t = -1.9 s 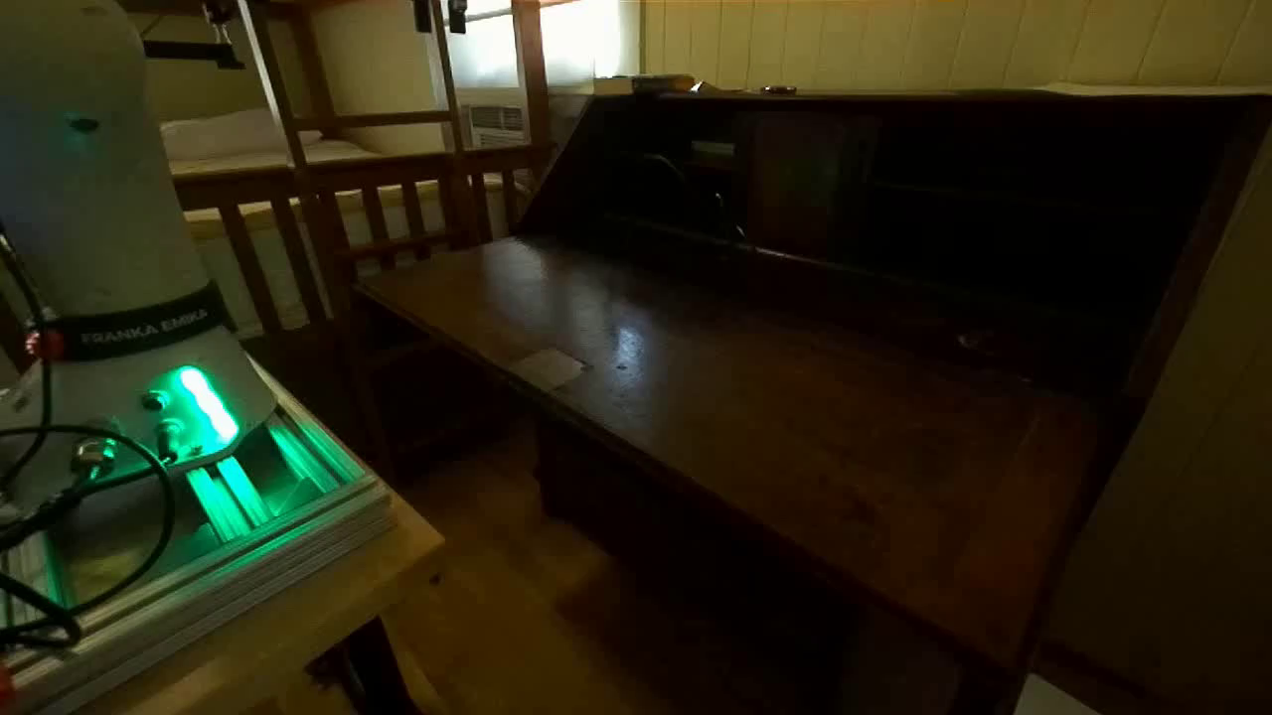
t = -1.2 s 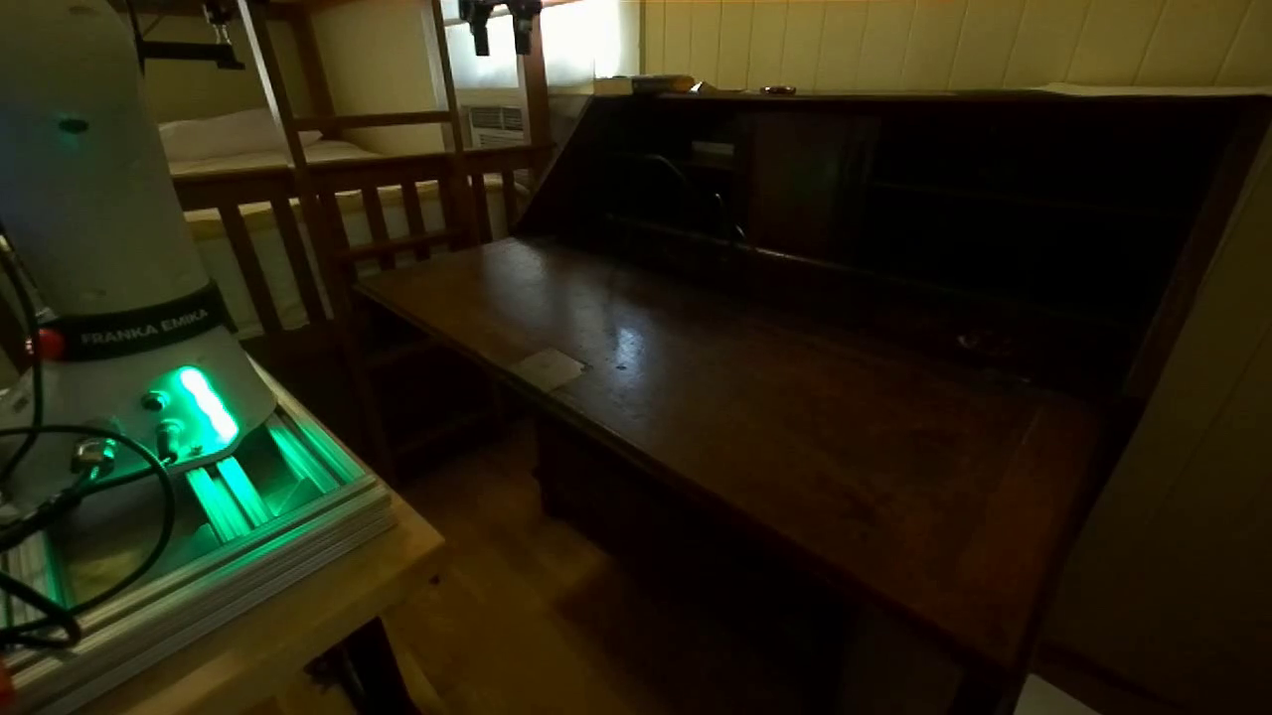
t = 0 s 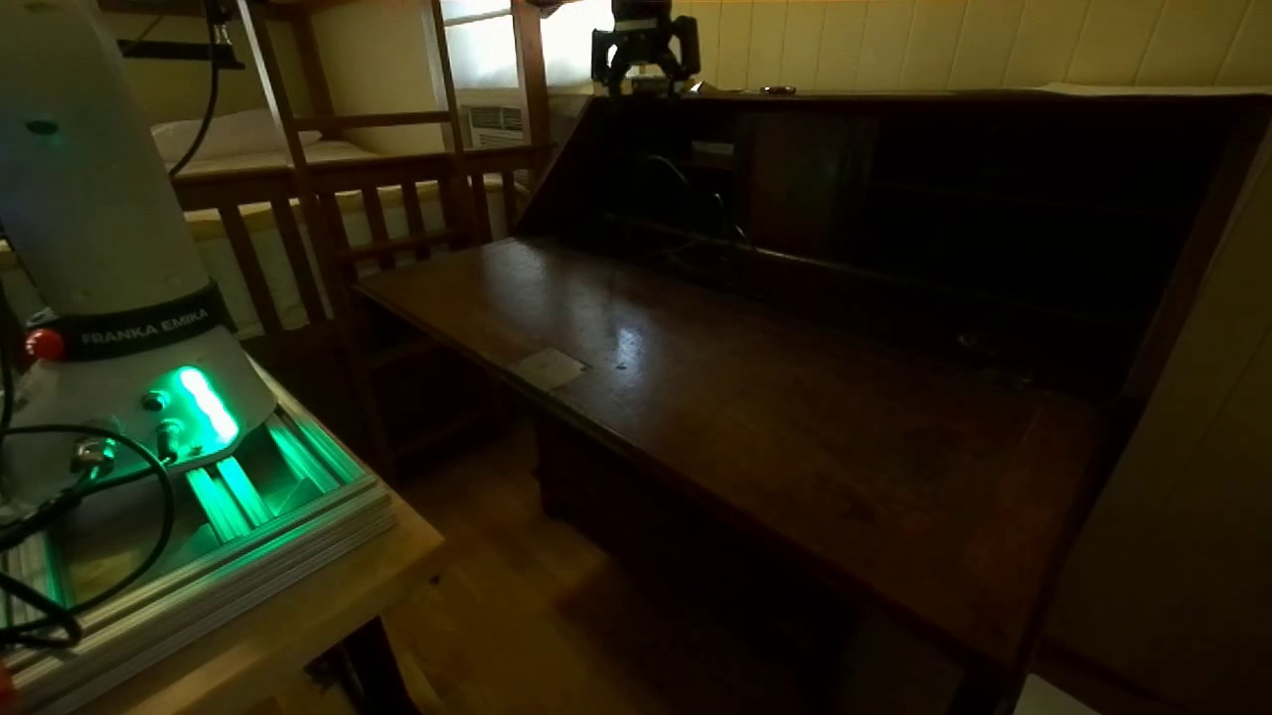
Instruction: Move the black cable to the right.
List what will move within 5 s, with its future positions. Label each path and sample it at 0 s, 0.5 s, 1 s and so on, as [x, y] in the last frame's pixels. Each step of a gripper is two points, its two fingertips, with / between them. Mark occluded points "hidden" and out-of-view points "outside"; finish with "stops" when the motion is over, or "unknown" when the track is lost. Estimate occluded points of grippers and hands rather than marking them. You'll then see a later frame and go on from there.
black cable: [680, 214] [680, 214] [680, 214] [680, 214] [680, 214] [680, 216] [681, 219] [661, 186] [605, 180] [592, 235] [604, 270]
gripper: [675, 114]/[622, 117] [761, 169]/[702, 176] [772, 172]/[714, 181] [764, 179]/[706, 188] [759, 201]/[708, 209] [742, 211]/[720, 214] [727, 201]/[724, 202] [696, 110]/[693, 111] [621, 73]/[617, 73] [585, 182]/[582, 181] [651, 213]/[648, 213]

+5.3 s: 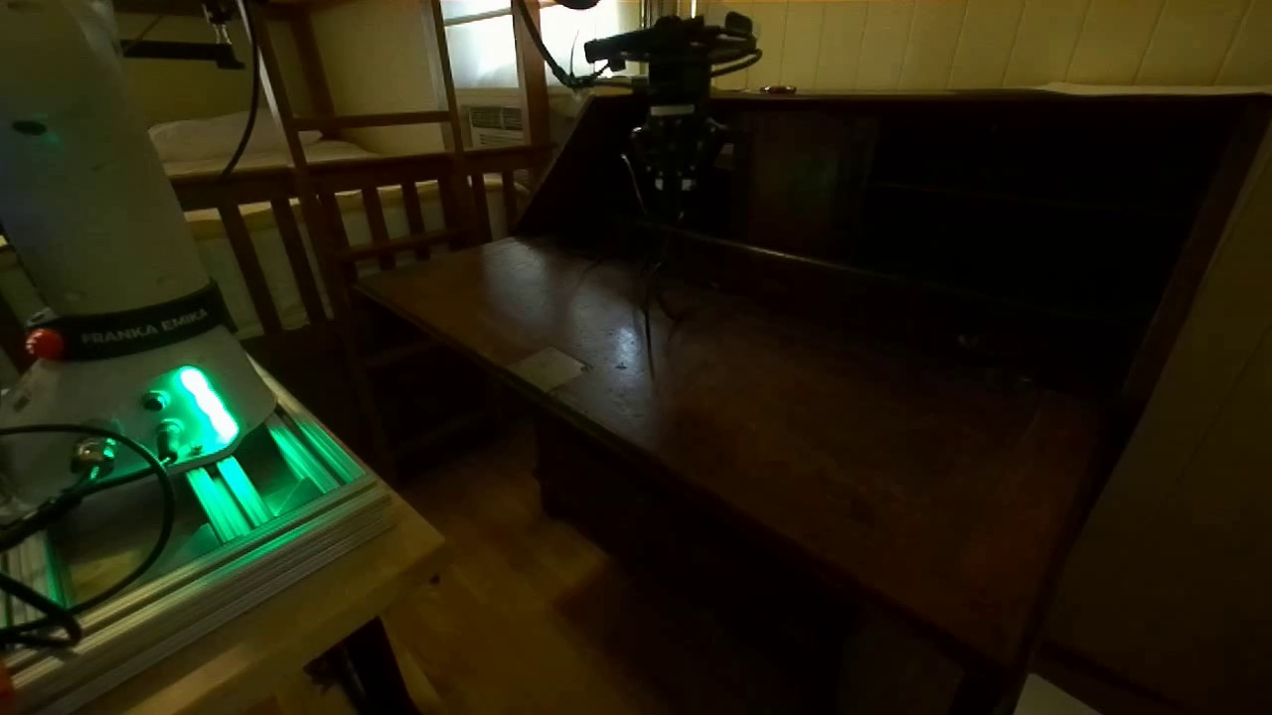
black cable: [636, 274] [637, 276] [635, 276] [634, 277] [634, 279] [635, 283] [643, 287] [661, 289] [673, 290] [678, 288] [684, 284]
gripper: [681, 210]/[671, 210] [686, 193]/[645, 194] [656, 162]/[601, 165] [632, 190]/[580, 192] [624, 197]/[573, 199] [631, 232]/[578, 243] [656, 251]/[606, 267] [670, 245]/[622, 256] [659, 264]/[633, 263] [665, 252]/[620, 244] [679, 245]/[641, 235]

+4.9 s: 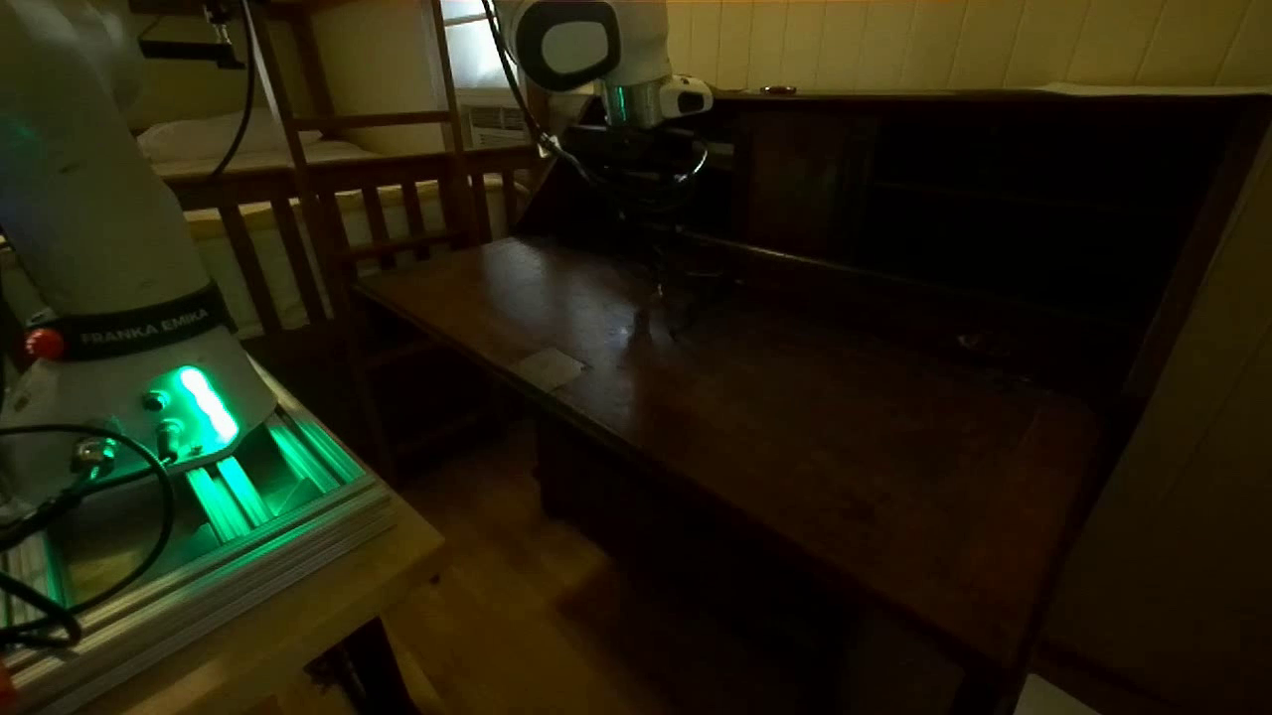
gripper: [676, 244]/[635, 234] [689, 236]/[659, 226] [699, 236]/[657, 220] [687, 245]/[650, 227] [677, 257]/[657, 244] [672, 259]/[669, 256] [677, 250]/[676, 249] [696, 239]/[674, 234] [707, 238]/[665, 229] [692, 257]/[652, 244] [687, 259]/[662, 250]

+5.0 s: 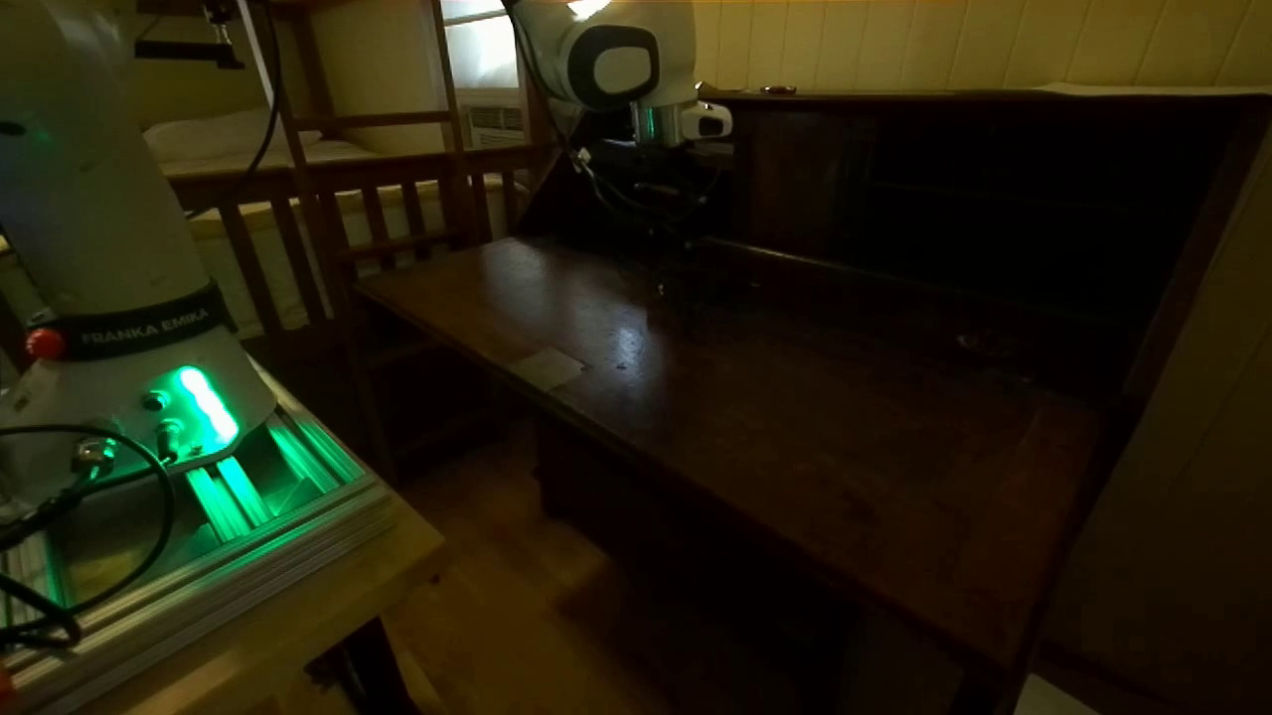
black cable: [694, 286] [694, 286] [694, 286] [694, 286] [694, 286] [694, 286] [694, 286] [692, 285] [690, 284] [678, 285] [666, 284]
gripper: [687, 259]/[662, 250] [687, 261]/[677, 257] [715, 256]/[683, 247] [711, 251]/[673, 239] [703, 252]/[667, 238] [705, 258]/[669, 244] [708, 269]/[682, 259] [699, 269]/[693, 266] [684, 257]/[683, 256] [644, 236]/[642, 235] [596, 212]/[593, 211]

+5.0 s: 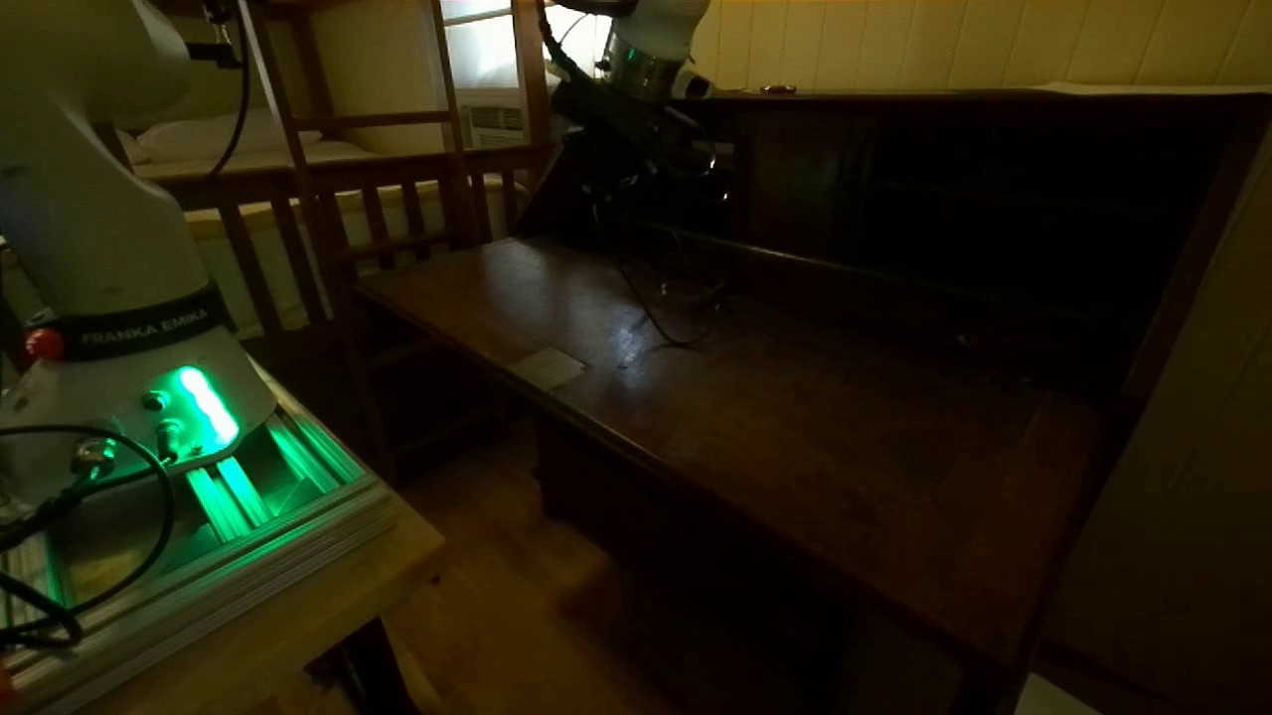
black cable: [666, 284] [687, 280] [698, 308] [683, 339] [670, 334] [667, 333] stops
gripper: [596, 212]/[593, 211] [635, 197]/[632, 197] [661, 247]/[658, 246] [615, 346]/[613, 345] [591, 322]/[576, 322] [635, 273]/[595, 276] [674, 241]/[631, 243] [674, 252]/[639, 243] [734, 282]/[695, 265] [753, 311]/[708, 293] [754, 319]/[732, 310]

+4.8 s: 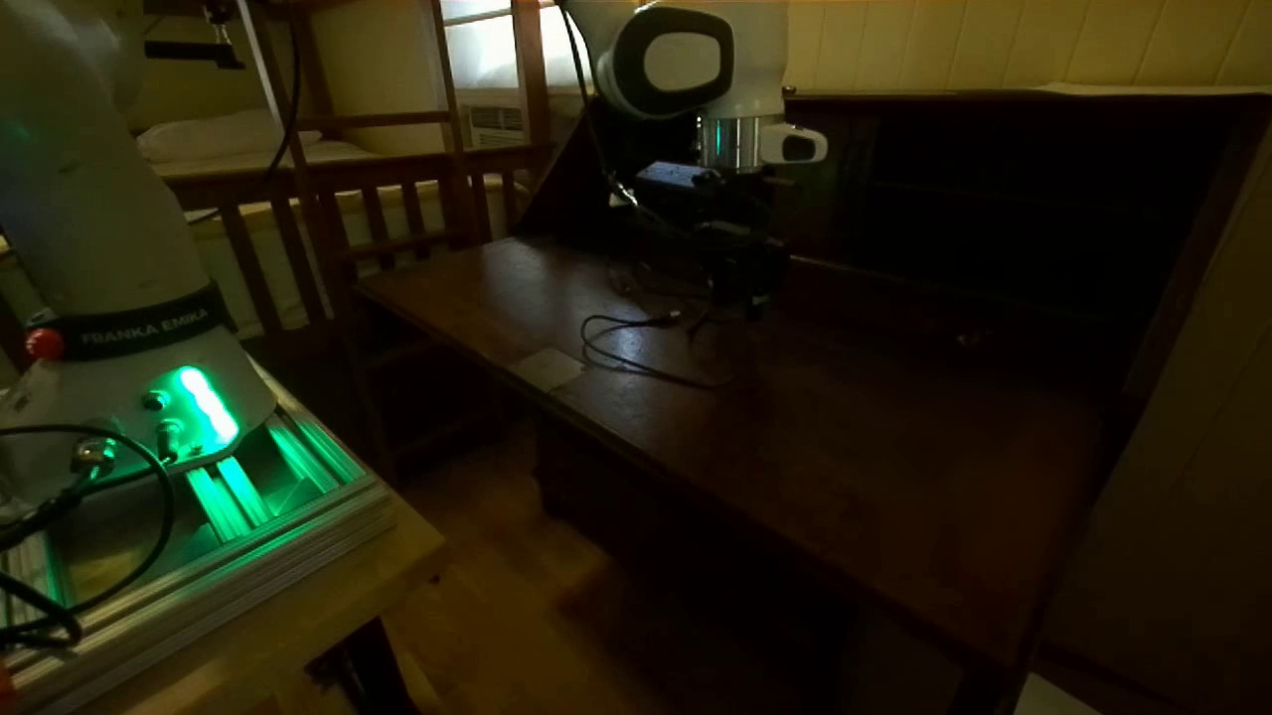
black cable: [668, 332] [676, 312] [684, 292] [684, 265] [688, 242] [709, 230] [727, 224] [743, 221] [738, 224] [672, 245] [630, 250]
gripper: [752, 320]/[721, 307] [747, 308]/[742, 306] [755, 216]/[752, 215] [740, 139]/[737, 138] [762, 71]/[758, 72] [818, 38]/[814, 40] outside/[866, 5] [876, 30]/[872, 35] [767, 49]/[764, 52] [654, 101]/[652, 103] [609, 143]/[589, 151]

